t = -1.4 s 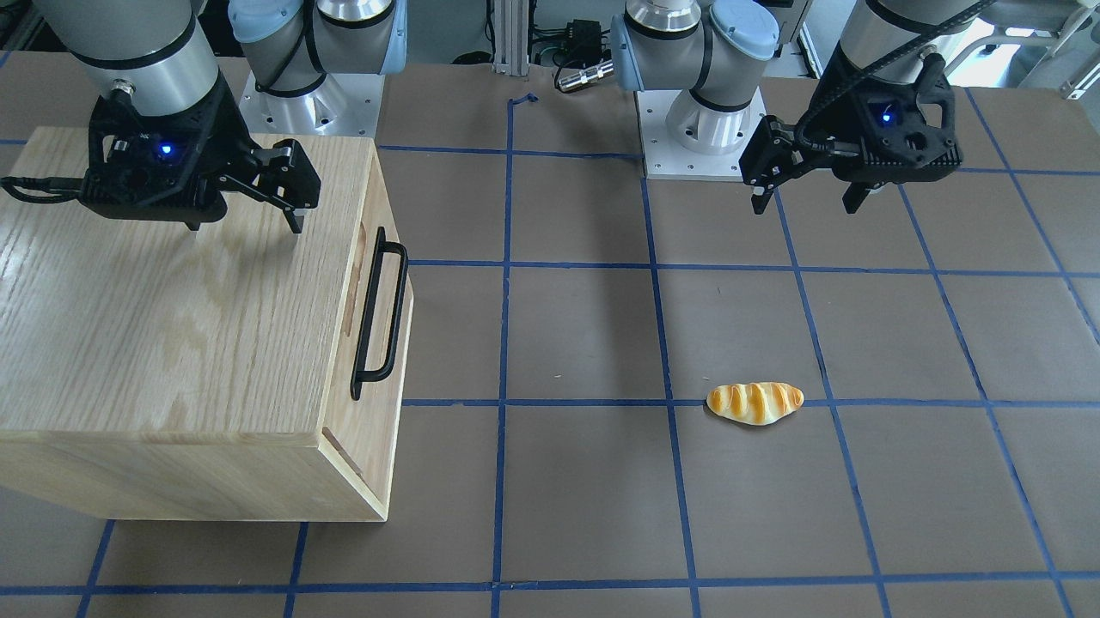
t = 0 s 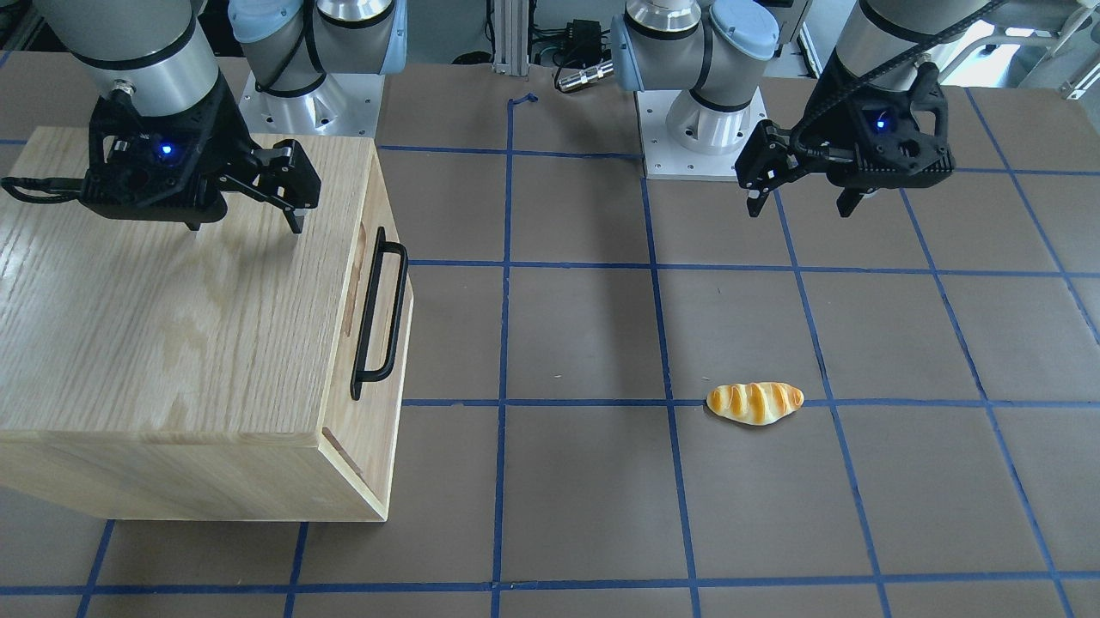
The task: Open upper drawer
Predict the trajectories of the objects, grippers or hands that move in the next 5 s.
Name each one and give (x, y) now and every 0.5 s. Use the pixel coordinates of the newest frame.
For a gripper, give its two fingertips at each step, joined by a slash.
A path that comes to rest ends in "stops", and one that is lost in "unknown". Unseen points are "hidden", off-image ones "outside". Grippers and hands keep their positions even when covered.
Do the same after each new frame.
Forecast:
robot's left gripper: (838, 209)/(756, 210) (853, 208)/(770, 211) (857, 223)/(775, 228) (796, 245)/(714, 250) (690, 273)/(607, 270) (585, 289)/(501, 274) (526, 311)/(444, 293) (495, 320)/(416, 304) (483, 331)/(405, 315) (475, 334)/(398, 317) (471, 334)/(393, 317)

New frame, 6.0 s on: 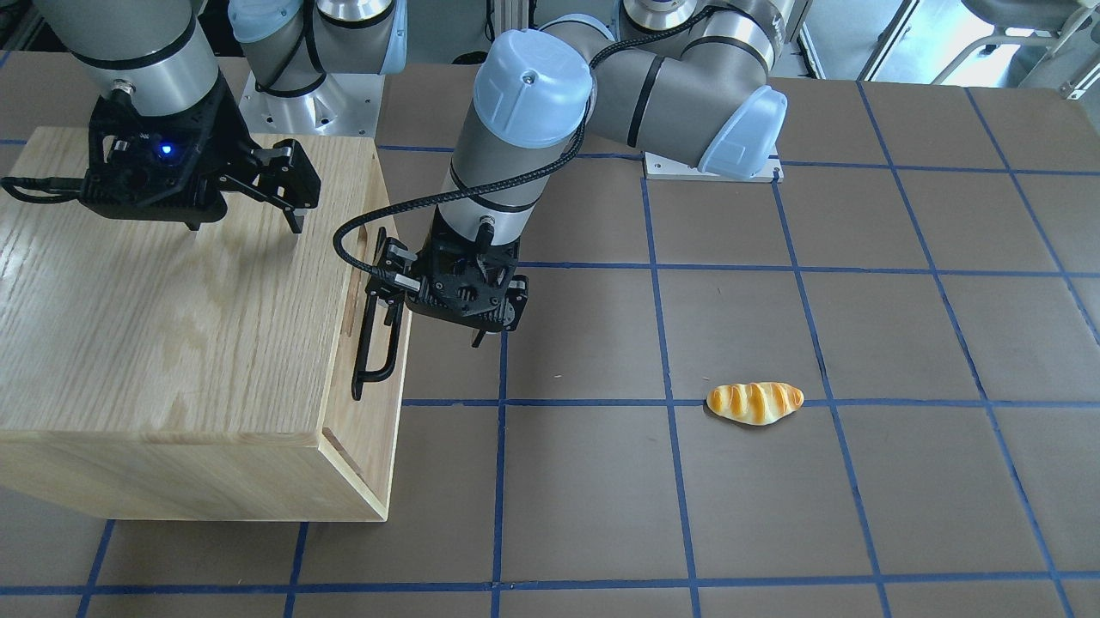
wooden upper drawer with black handle: (222, 314) (225, 314) (236, 314) (254, 314) (274, 314) (287, 314) (294, 314) (301, 314) stops
robot's left gripper: (474, 340)/(396, 322) (475, 343)/(398, 326) (489, 346)/(410, 331) (509, 351)/(429, 339) (529, 354)/(449, 344) (543, 350)/(463, 340) (566, 345)/(487, 335) (580, 347)/(500, 335) (567, 348)/(488, 337) (559, 349)/(481, 338) (552, 346)/(473, 334)

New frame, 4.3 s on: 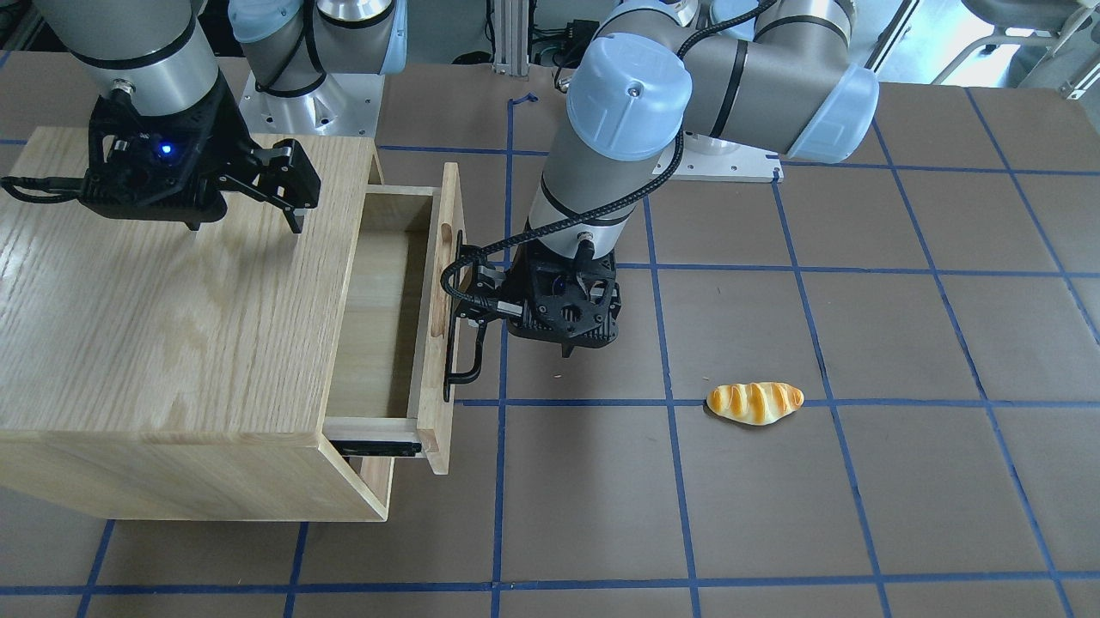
wooden upper drawer with black handle: (304, 314) (304, 314) (306, 314) (310, 314) (318, 314) (330, 314) (339, 314) (350, 314) (361, 314) stops
robot's left gripper: (563, 349)/(485, 339) (553, 346)/(474, 334) (553, 348)/(475, 335) (555, 352)/(478, 340) (569, 357)/(491, 346) (582, 359)/(503, 348) (588, 359)/(509, 347) (600, 363)/(521, 350) (617, 367)/(537, 355) (623, 350)/(542, 339) (675, 302)/(590, 295)

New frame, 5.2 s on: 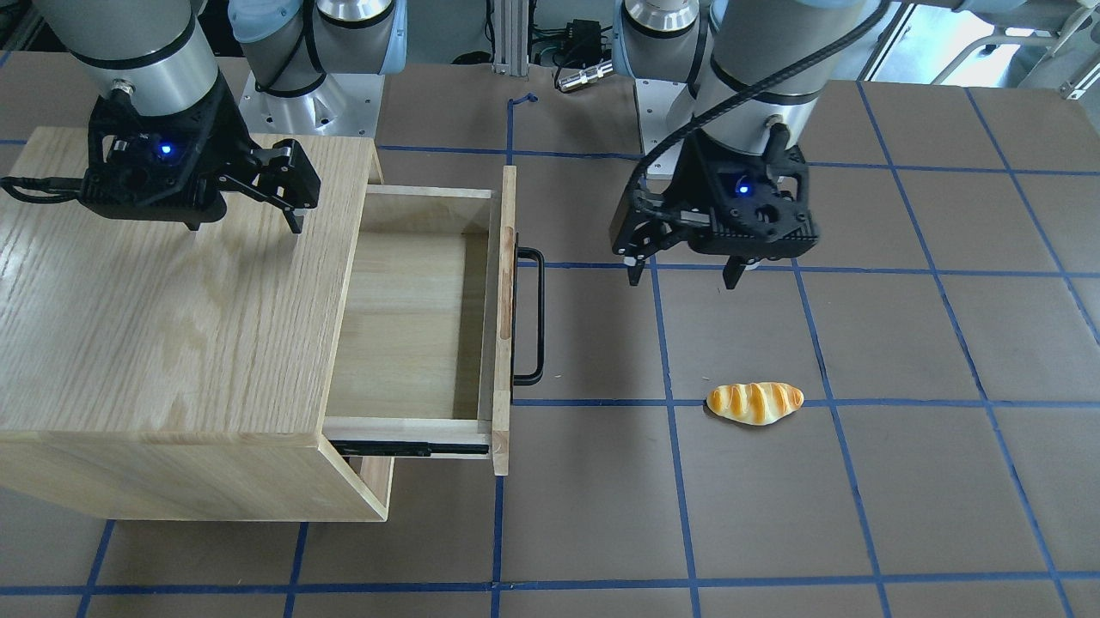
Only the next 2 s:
robot's left gripper: (725, 282)/(638, 280) (839, 256)/(752, 263) (834, 241)/(748, 245) (827, 238)/(742, 241) (815, 238)/(731, 240)

